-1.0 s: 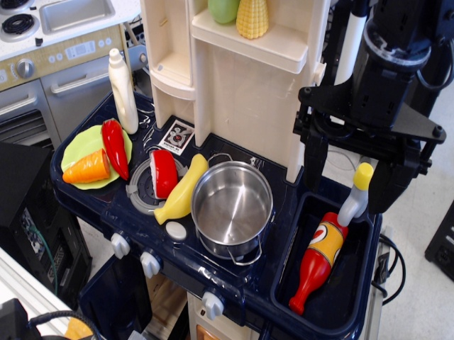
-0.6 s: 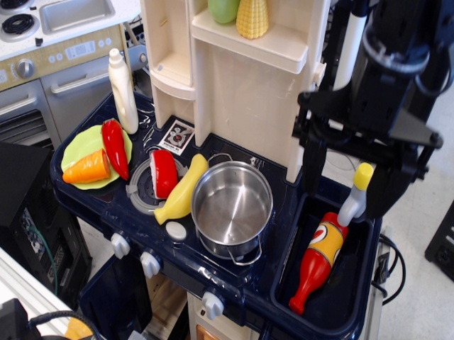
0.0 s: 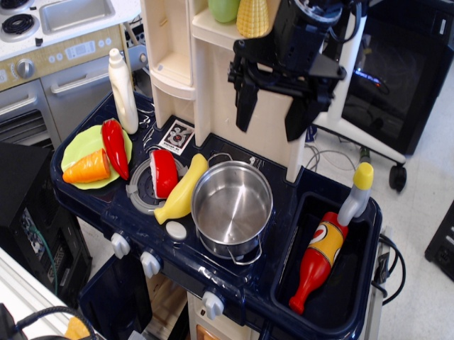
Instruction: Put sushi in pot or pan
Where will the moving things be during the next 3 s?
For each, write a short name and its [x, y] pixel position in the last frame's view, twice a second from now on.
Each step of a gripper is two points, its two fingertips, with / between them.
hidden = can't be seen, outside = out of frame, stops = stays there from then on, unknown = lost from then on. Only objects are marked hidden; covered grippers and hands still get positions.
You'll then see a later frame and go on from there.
red and white toy sushi: [164, 174] [164, 174] [164, 174] [164, 174] [156, 176] [147, 174] [171, 128]
black robot gripper: [242, 130]/[292, 140] [191, 130]/[238, 139] [158, 132]/[201, 141] [143, 148]/[187, 157] [135, 171]/[178, 180] [131, 172]/[166, 179] [150, 128]/[189, 135]

